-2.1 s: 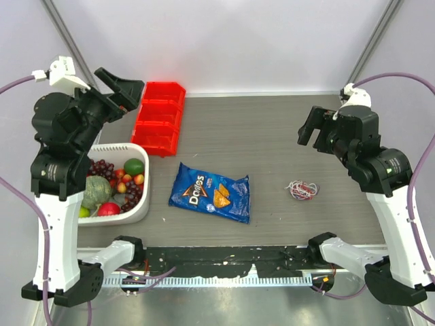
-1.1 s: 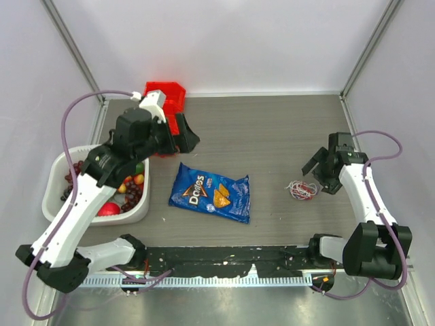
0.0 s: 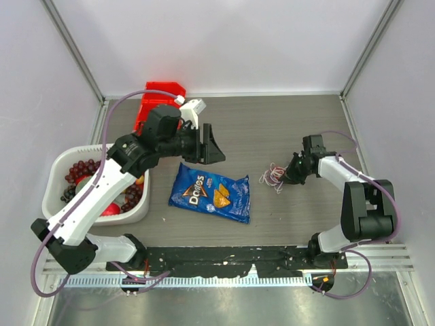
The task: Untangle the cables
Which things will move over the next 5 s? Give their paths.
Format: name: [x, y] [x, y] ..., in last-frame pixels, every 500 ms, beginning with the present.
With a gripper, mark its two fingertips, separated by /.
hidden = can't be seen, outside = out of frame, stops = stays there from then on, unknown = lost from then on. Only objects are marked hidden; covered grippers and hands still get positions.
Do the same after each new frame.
red and white cable tangle: [275, 176] [268, 148] [257, 146] [260, 147] [274, 154] [268, 185] [269, 183] [270, 180] [279, 176] [280, 185] [256, 181]
white cable: [272, 178] [262, 152] [254, 150] [256, 152] [265, 160] [273, 187] [274, 184] [274, 181] [281, 174] [283, 170] [270, 149]
thin purple cable: [276, 176] [269, 148] [257, 145] [260, 146] [275, 154] [268, 185] [268, 183] [269, 180] [277, 176] [276, 185] [253, 186]
robot's left gripper: [213, 155]/[225, 157] [231, 166]/[246, 164] [237, 161]/[245, 160] [233, 162]/[242, 161] [245, 158]/[245, 158] [266, 169]/[266, 169] [274, 167]/[274, 167] [277, 161]/[277, 161] [290, 144]/[290, 144] [295, 136]/[295, 136] [281, 109]/[281, 109]
robot's right gripper: [280, 181]/[281, 181] [269, 156]/[269, 156] [257, 154]/[257, 154] [261, 155]/[261, 156] [275, 163]/[275, 163] [294, 176]/[305, 181] [274, 175]/[284, 178] [271, 162]/[280, 163] [274, 153]/[282, 156] [304, 176]/[312, 183] [304, 172]/[313, 180]

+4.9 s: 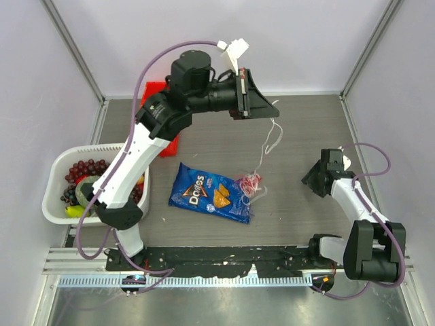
red and white cable tangle: [249, 185] [272, 172] [271, 176] [279, 164] [278, 161] [292, 167] [298, 170] stops
white cable: [264, 153] [285, 138] [293, 132] [298, 128] [304, 120] [318, 107] [271, 115] [258, 122] [199, 119] [192, 115] [165, 116]
thin purple cable: [247, 188] [266, 181] [262, 182] [268, 174] [269, 171] [279, 171] stops
robot's left gripper: [280, 114]/[280, 114] [287, 109]/[287, 109] [296, 105]/[296, 105] [304, 103]/[304, 103] [310, 93]/[310, 93] [310, 93]/[310, 93] [279, 83]/[279, 83] [256, 97]/[256, 97] [211, 95]/[211, 95] [174, 84]/[174, 84] [157, 92]/[157, 92]
robot's right gripper: [305, 182]/[314, 190] [280, 163]/[291, 167] [275, 164]/[289, 164] [274, 144]/[287, 143] [283, 151]/[291, 154] [307, 162]/[315, 168] [307, 169]/[317, 178] [268, 158]/[280, 162] [267, 158]/[278, 161] [268, 162]/[279, 165] [268, 164]/[279, 167]

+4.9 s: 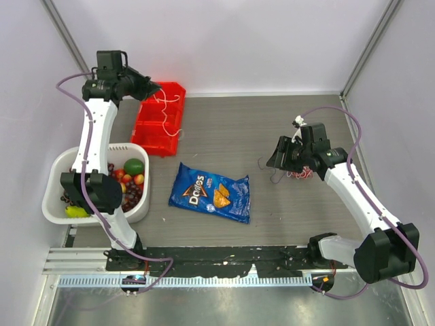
white cable: [168, 114] [156, 120] [162, 109] [162, 90] [158, 82] [153, 110] [153, 126] [152, 137] [155, 141] [155, 139] [155, 135]
robot's left gripper: [160, 87]/[160, 87] [144, 94]/[144, 93] [145, 71]/[145, 70] [145, 44]/[145, 44] [141, 47]/[141, 47] [142, 79]/[142, 79] [144, 105]/[144, 105] [144, 126]/[144, 126] [155, 138]/[156, 138] [158, 139]/[159, 138] [156, 121]/[156, 121]

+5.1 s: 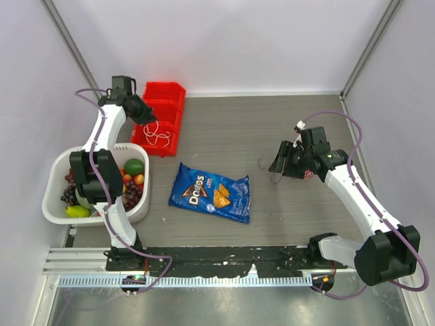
red and white cable tangle: [298, 170] [298, 170] [298, 170] [298, 170] [299, 170] [298, 170] [298, 171] [297, 171] [294, 170] [291, 170] [289, 170]
robot's left gripper: [157, 120]/[157, 120] [161, 130]/[161, 130] [153, 137]/[165, 126] [167, 137]/[181, 125] [203, 144]/[214, 137] [248, 150]/[260, 143] [252, 162]/[262, 155] [245, 159]/[255, 153] [244, 161]/[254, 154] [254, 163]/[265, 156] [258, 168]/[268, 164]
robot's right gripper: [270, 170]/[282, 173] [271, 170]/[283, 173] [272, 164]/[285, 169] [295, 164]/[310, 171] [289, 176]/[292, 177] [291, 164]/[291, 165] [272, 168]/[280, 172] [271, 171]/[279, 174] [276, 167]/[276, 167] [276, 161]/[276, 161] [275, 158]/[275, 158]

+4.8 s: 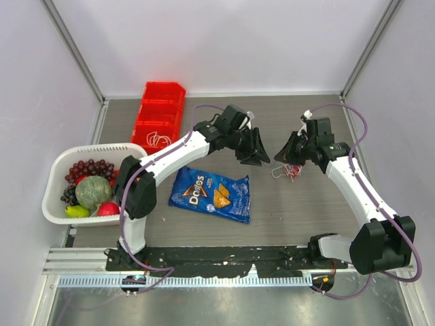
red and white cable tangle: [290, 170] [288, 171] [287, 172] [286, 172] [286, 171] [286, 168] [289, 165] [293, 163] [295, 165] stops
thin purple cable: [281, 165] [280, 166] [280, 168] [283, 167] [284, 166] [282, 159] [273, 143] [250, 115] [196, 87] [189, 84] [183, 91]
robot's left gripper: [261, 163]/[269, 160] [260, 171]/[269, 167] [264, 166]/[264, 166] [274, 163]/[274, 163] [273, 166]/[274, 166] [273, 153]/[273, 153] [265, 124]/[265, 124] [241, 82]/[241, 82] [176, 33]/[176, 33] [167, 41]/[167, 41] [166, 53]/[166, 53]
robot's right gripper: [276, 158]/[276, 158] [274, 159]/[274, 159] [274, 162]/[274, 162] [268, 161]/[269, 162] [263, 159]/[265, 161] [273, 158]/[275, 161] [286, 159]/[289, 163] [291, 162]/[296, 167] [293, 162]/[300, 169] [281, 143]/[296, 152] [282, 152]/[297, 161]

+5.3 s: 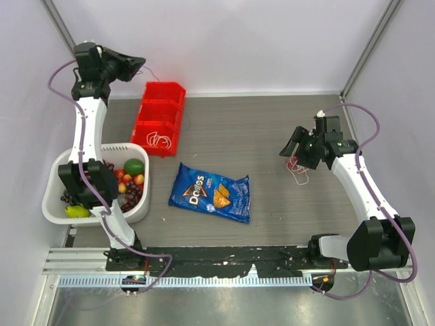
red and white cable tangle: [298, 166] [298, 166] [298, 166] [298, 166] [298, 166] [298, 166] [298, 166] [287, 163] [265, 167] [262, 169] [261, 170]
thin purple cable: [170, 96] [155, 92] [155, 100] [161, 109] [162, 114] stops
robot's left gripper: [145, 60]/[145, 60] [133, 49]/[133, 49] [134, 60]/[134, 60] [163, 99]/[163, 99] [168, 109]/[168, 109] [159, 115]/[165, 104] [209, 152]/[220, 145] [222, 177]/[233, 176] [232, 167]/[241, 166] [239, 167]/[250, 165] [243, 161]/[253, 159]
robot's right gripper: [281, 154]/[297, 162] [279, 155]/[294, 163] [279, 157]/[294, 165] [280, 158]/[294, 166] [280, 162]/[296, 170] [282, 165]/[297, 172] [298, 169]/[312, 176] [287, 165]/[293, 168] [266, 167]/[271, 168] [263, 169]/[269, 171] [262, 169]/[269, 171]

